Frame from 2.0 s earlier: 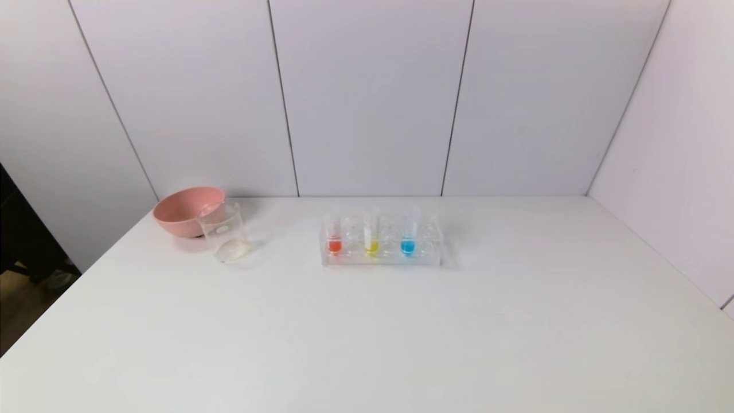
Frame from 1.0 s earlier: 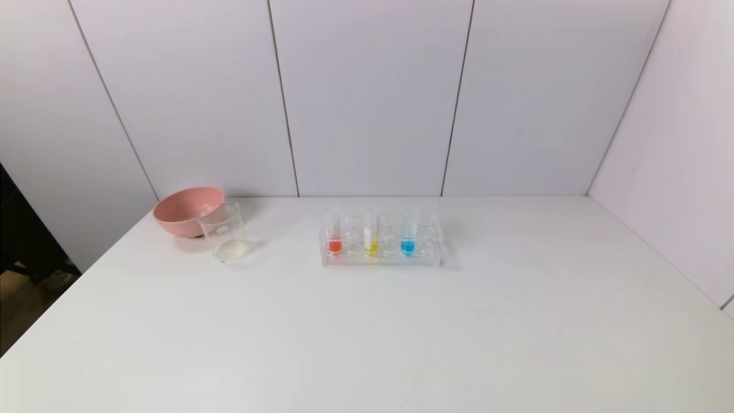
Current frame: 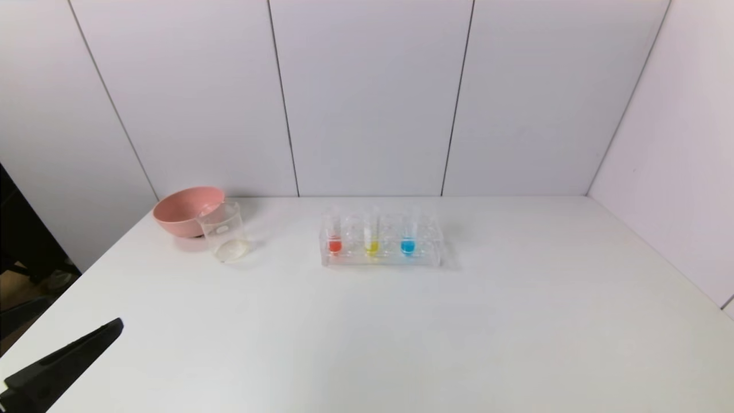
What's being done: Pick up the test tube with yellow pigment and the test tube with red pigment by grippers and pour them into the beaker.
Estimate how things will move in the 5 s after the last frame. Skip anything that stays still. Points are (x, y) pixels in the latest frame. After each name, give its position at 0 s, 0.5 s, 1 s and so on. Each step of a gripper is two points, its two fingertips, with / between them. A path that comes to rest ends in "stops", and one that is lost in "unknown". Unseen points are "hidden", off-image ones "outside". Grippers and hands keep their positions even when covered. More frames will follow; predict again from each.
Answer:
test tube with red pigment: (334, 233) (334, 233) (334, 233) (334, 233) hidden hidden hidden hidden hidden (285, 202) (199, 213)
robot's left gripper: (44, 306)/(110, 322) (180, 266)/(230, 281) (281, 247)/(332, 253) (305, 232)/(355, 235) (311, 222)/(359, 226) (310, 218)/(358, 220) (325, 220)/(345, 221) (329, 212)/(340, 213) (322, 184)/(334, 184) (293, 180)/(306, 180) (179, 194)/(191, 195)

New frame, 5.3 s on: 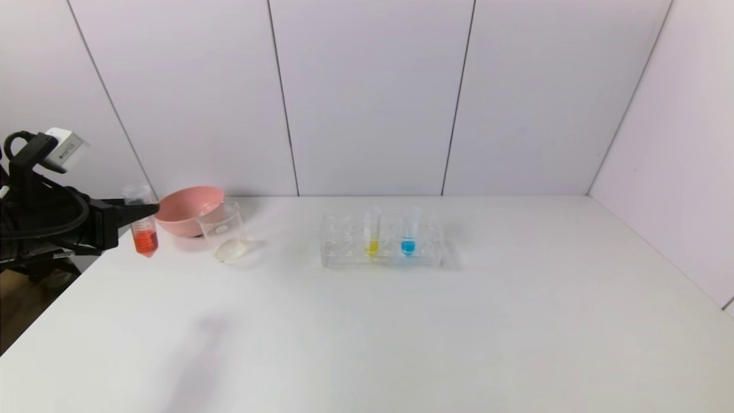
test tube with red pigment: (141, 220) (144, 218) (149, 214) (158, 211) (174, 215) (175, 216) (170, 212) stops
robot's left gripper: (140, 204)/(150, 207) (144, 195)/(152, 199) (153, 199)/(160, 204) (163, 197)/(168, 202) (183, 201)/(188, 208) (185, 203)/(190, 211) (180, 198)/(185, 207) (175, 199)/(180, 209) (176, 199)/(180, 208) (171, 198)/(175, 209) (169, 196)/(172, 206)

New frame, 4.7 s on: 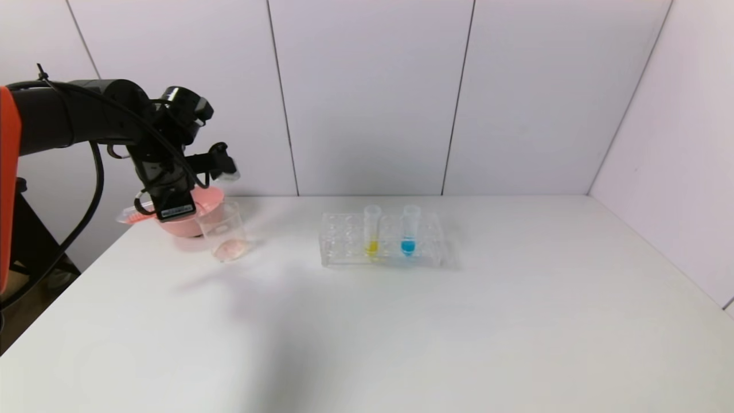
test tube with red pigment: (163, 211) (166, 210) (169, 209) (173, 208) (178, 215) (157, 216) (133, 206) (137, 193) (155, 190) (170, 192) (181, 196)
robot's left gripper: (171, 198)/(175, 208) (169, 195)/(172, 206) (177, 195)/(179, 206) (182, 197)/(183, 208) (189, 206)/(194, 216) (172, 200)/(182, 206) (134, 194)/(148, 196) (117, 169)/(131, 167) (147, 174)/(159, 172) (166, 176)/(177, 174) (169, 176)/(180, 174)

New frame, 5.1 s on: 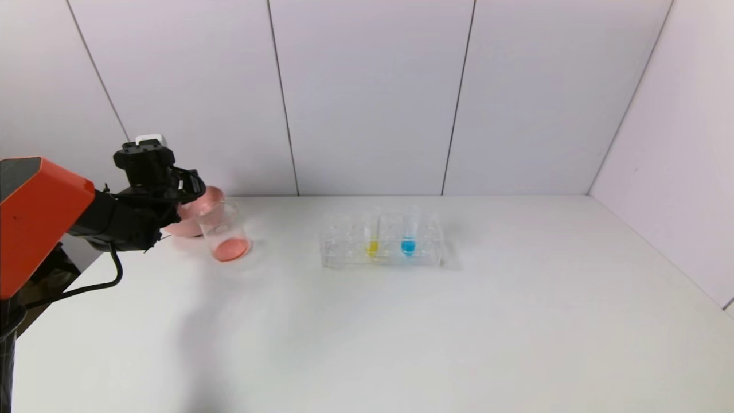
test tube with red pigment: (182, 196) (192, 196) (200, 210) stops
robot's left gripper: (170, 176)/(180, 174) (177, 172)/(188, 171) (176, 172)/(187, 171) (163, 172)/(199, 166) (151, 166)/(201, 160) (157, 178)/(207, 176) (214, 230)/(261, 244) (279, 244)/(336, 258) (326, 225)/(382, 231) (345, 225)/(397, 230) (347, 217)/(396, 222)

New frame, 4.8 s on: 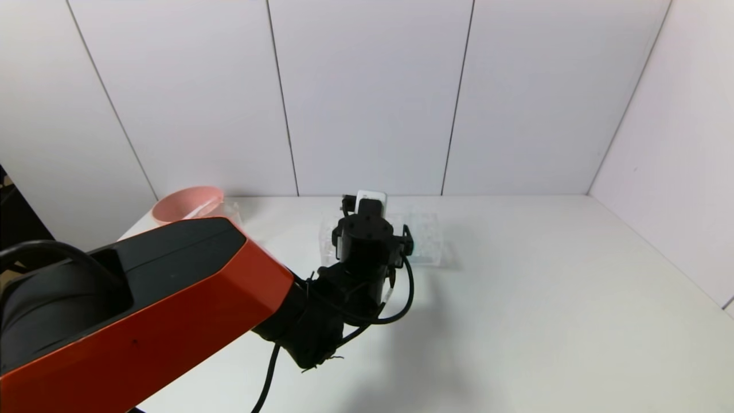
test tube with yellow pigment: hidden hidden hidden hidden hidden hidden hidden (277, 205) (180, 220) (174, 218) (168, 215)
robot's left gripper: (352, 221)/(402, 226) (344, 209)/(392, 214) (346, 208)/(392, 211) (361, 211)/(377, 212) (363, 208)/(375, 209) (359, 174)/(371, 175) (350, 170)/(363, 172) (274, 181)/(286, 184) (180, 195)/(190, 198) (168, 205)/(177, 210) (171, 195)/(178, 200)

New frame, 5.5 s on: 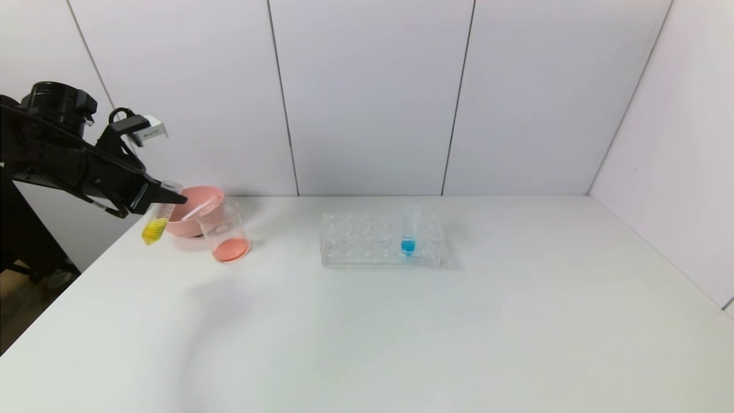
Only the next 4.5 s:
robot's left gripper: (172, 191)/(179, 197) (175, 192)/(181, 198) (183, 196)/(188, 203) (189, 195)/(193, 203) (187, 196)/(191, 205) (187, 200)/(190, 210) stops

